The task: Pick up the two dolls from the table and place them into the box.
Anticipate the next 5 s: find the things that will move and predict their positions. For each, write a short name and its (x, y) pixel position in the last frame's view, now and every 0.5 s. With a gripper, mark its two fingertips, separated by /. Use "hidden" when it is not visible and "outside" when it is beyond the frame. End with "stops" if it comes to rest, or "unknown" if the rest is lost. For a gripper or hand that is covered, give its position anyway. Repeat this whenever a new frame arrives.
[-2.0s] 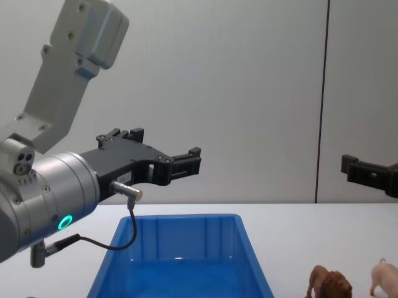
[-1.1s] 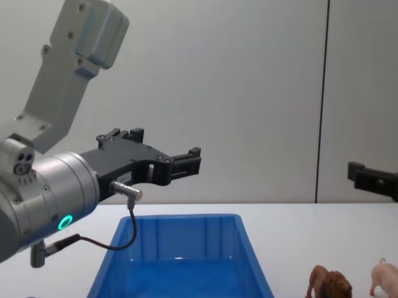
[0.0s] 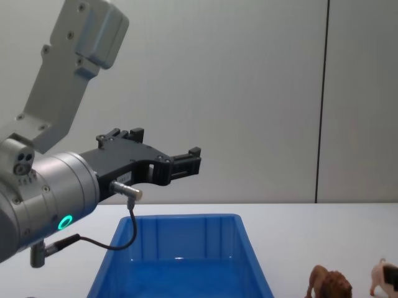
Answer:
pink toy pig: (390, 280) (390, 280) (387, 274) (371, 241) (329, 220) (270, 254) (210, 289) (205, 291) (199, 294) stops
robot's right gripper: (386, 275)/outside outside outside (368, 256)/(386, 252) (319, 201)/(335, 196) (248, 206)/(263, 201) (203, 221)/(235, 209) (226, 215)/(267, 199) (276, 233)/(318, 217) (297, 274)/(340, 256) outside/(337, 286)

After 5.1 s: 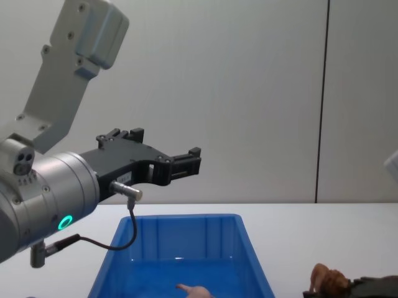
pink toy pig: (198, 294) (198, 294) (198, 294) (198, 294) (188, 294) stops
brown toy lion: (330, 284) (325, 265) (302, 201) (244, 192) (184, 269) stops
robot's left gripper: (141, 135)/(193, 154) (141, 135)/(193, 154) (141, 135)/(193, 154) (141, 135)/(193, 154) (141, 135)/(193, 154) (141, 135)/(193, 154) (135, 137)/(188, 157) (90, 161)/(146, 181) (32, 213)/(93, 234) (11, 259)/(72, 281) (4, 292)/outside
robot's right gripper: outside/(335, 288) (310, 279)/(330, 271) (288, 211)/(307, 204) (232, 186)/(254, 179) (201, 205)/(241, 191) (246, 215)/(285, 197) (276, 223)/(314, 204) (285, 226)/(323, 206) (288, 226)/(325, 207) stops

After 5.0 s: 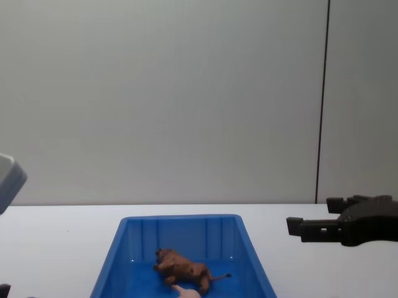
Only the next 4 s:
round blue toy: (30, 297) (30, 297) (34, 279) (59, 235) (108, 202) (146, 189) (155, 188) (164, 186) (170, 186)
robot's left gripper: (4, 292)/outside outside (21, 271)/(37, 277) (50, 212)/(60, 217) (107, 181)/(116, 185) (152, 167)/(160, 171) (155, 162)/(164, 166) (161, 167)/(168, 171) (162, 165)/(181, 177)

